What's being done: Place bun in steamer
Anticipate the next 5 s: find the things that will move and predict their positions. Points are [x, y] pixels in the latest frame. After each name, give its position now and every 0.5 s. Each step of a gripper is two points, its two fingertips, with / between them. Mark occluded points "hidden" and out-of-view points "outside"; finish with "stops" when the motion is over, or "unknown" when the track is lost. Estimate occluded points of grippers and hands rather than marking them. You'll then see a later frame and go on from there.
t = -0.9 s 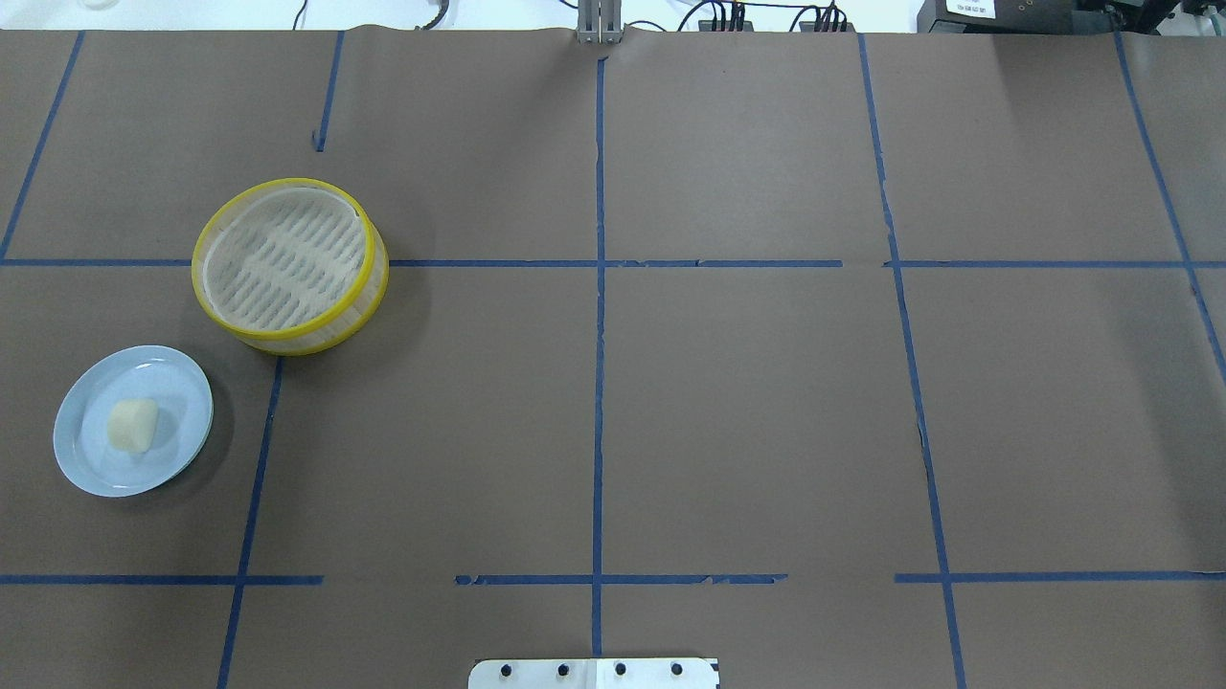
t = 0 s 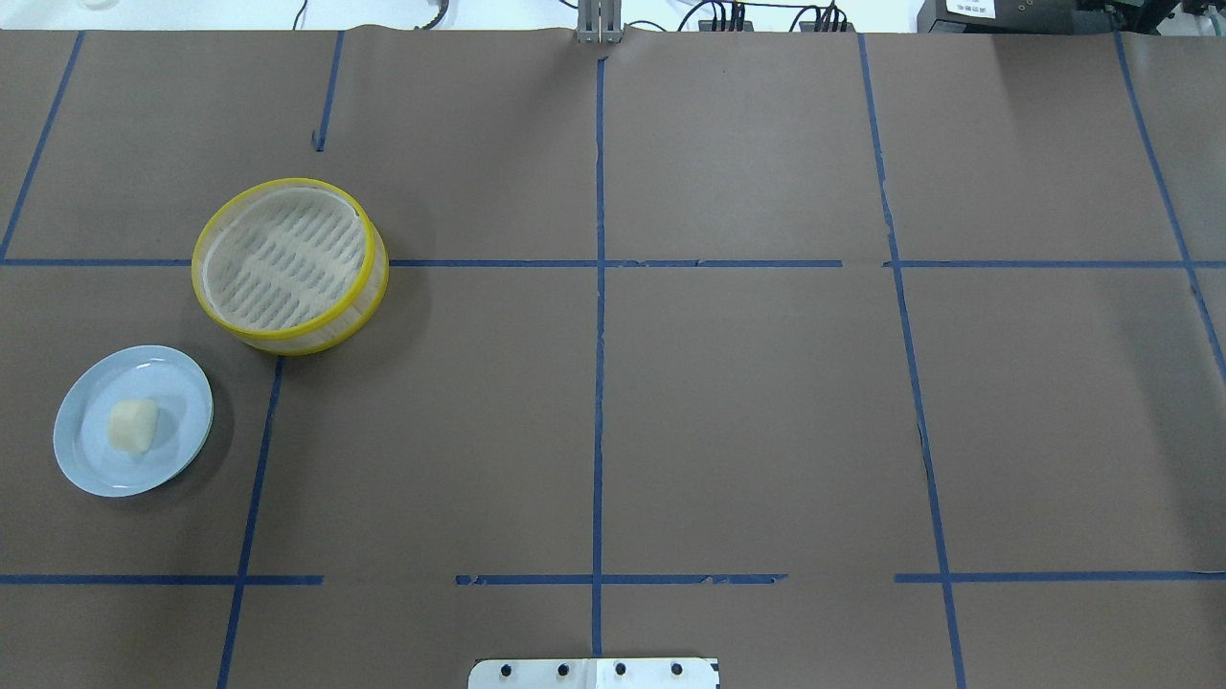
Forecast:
white bun: [132, 425] [132, 425] [132, 425] [132, 425] [132, 425] [132, 425] [132, 425] [131, 420] [131, 414] [170, 315] [241, 255]
robot's left gripper: outside outside outside outside/[49, 357] [59, 411]/[131, 403] [81, 424]/[154, 418] [92, 431]/[158, 428] [110, 431]/[152, 429] [128, 418]/[152, 417] [142, 308]/[168, 305] [235, 243]/[264, 239]

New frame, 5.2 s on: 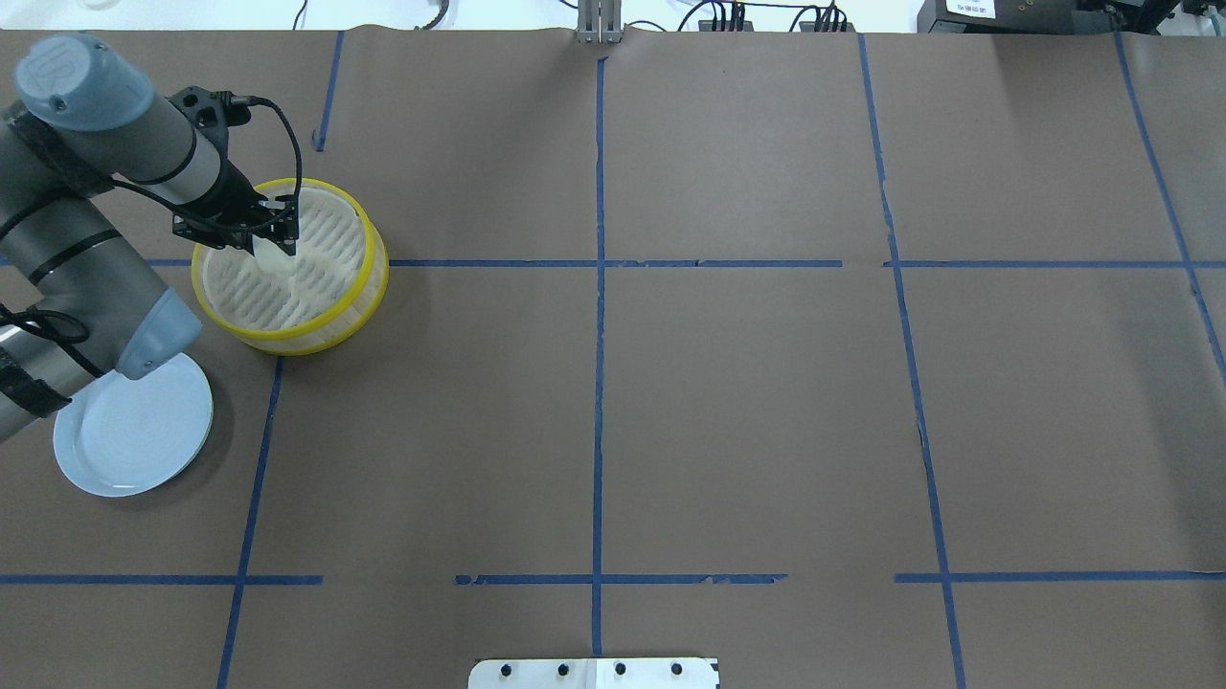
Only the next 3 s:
white bun: [274, 249] [289, 268] stops
robot's left gripper: [265, 254]/[293, 251] [281, 276]/[310, 273] [245, 250]/[310, 244] [61, 131]/[145, 134] outside outside outside

